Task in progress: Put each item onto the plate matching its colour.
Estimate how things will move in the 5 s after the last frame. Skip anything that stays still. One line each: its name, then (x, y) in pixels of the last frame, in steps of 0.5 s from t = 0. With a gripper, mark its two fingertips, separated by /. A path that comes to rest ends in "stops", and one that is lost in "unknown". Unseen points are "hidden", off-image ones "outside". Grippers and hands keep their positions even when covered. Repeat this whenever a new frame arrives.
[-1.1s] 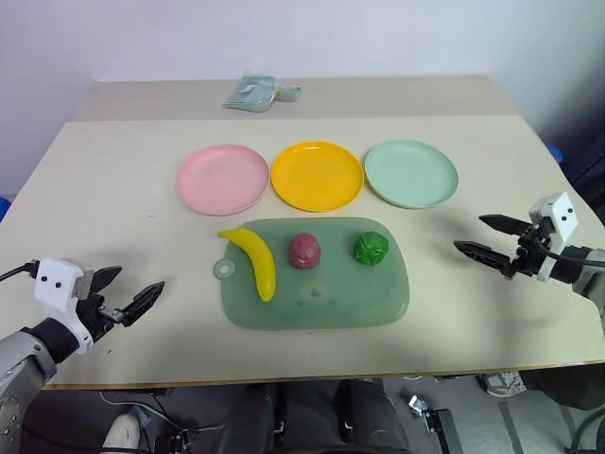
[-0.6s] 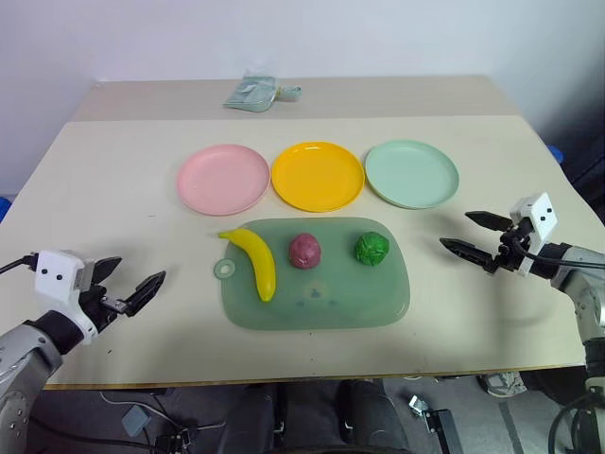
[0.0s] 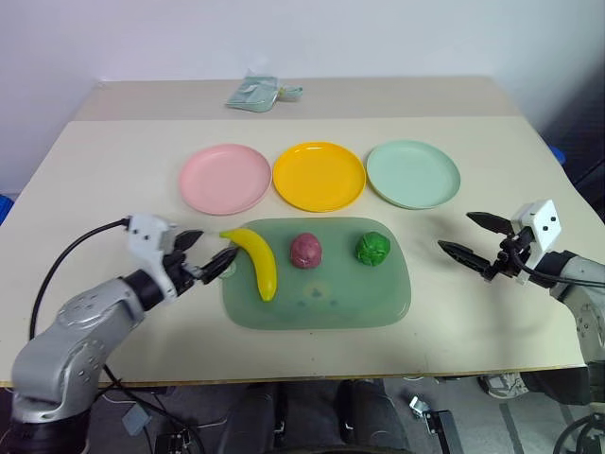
yellow banana: (258, 258) (264, 257) (262, 233) (256, 207) (312, 165) (329, 188) stops
purple-red round fruit: (304, 251) (310, 250) (311, 250) (312, 250) (316, 250) (316, 250) (319, 250) (324, 252) (343, 245) (325, 243) (310, 226)
green toy cabbage: (372, 248) (377, 249) (378, 249) (379, 249) (383, 251) stops
left gripper: (203, 232)/(238, 247) (244, 235)/(284, 239) (247, 226)/(279, 228) (246, 209)/(273, 211) (304, 164)/(328, 168) (304, 148)/(340, 155) (288, 196)/(312, 227) (299, 237)/(314, 269) (298, 223)/(308, 243) (319, 222)/(333, 258) (312, 211)/(325, 238)
right gripper: (466, 214)/(438, 241) (423, 208)/(400, 248) (403, 212)/(382, 251) (396, 209)/(373, 248) (398, 198)/(374, 237) (403, 208)/(375, 246) (404, 210)/(377, 249) (398, 222)/(374, 262) stops

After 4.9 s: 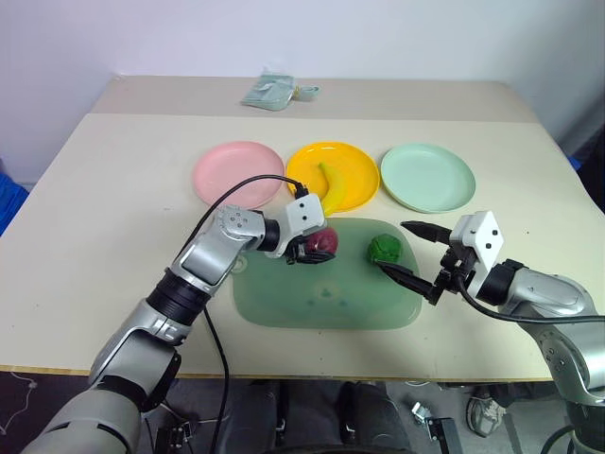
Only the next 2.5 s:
purple-red round fruit: (321, 242) (267, 162) (251, 169) (235, 176) (241, 183) (233, 186)
green toy cabbage: (386, 251) (386, 251) (385, 250) (384, 250) (385, 229) (436, 179)
left gripper: (323, 227)/(336, 255) (265, 149)/(285, 167) (259, 166)/(283, 190) (252, 183)/(281, 213) (303, 237)/(324, 279) (308, 233)/(332, 271)
right gripper: (400, 223)/(375, 262) (400, 219)/(375, 259) (396, 221)/(372, 259) (392, 222)/(370, 259) (395, 219)/(373, 239) (448, 170)/(423, 173)

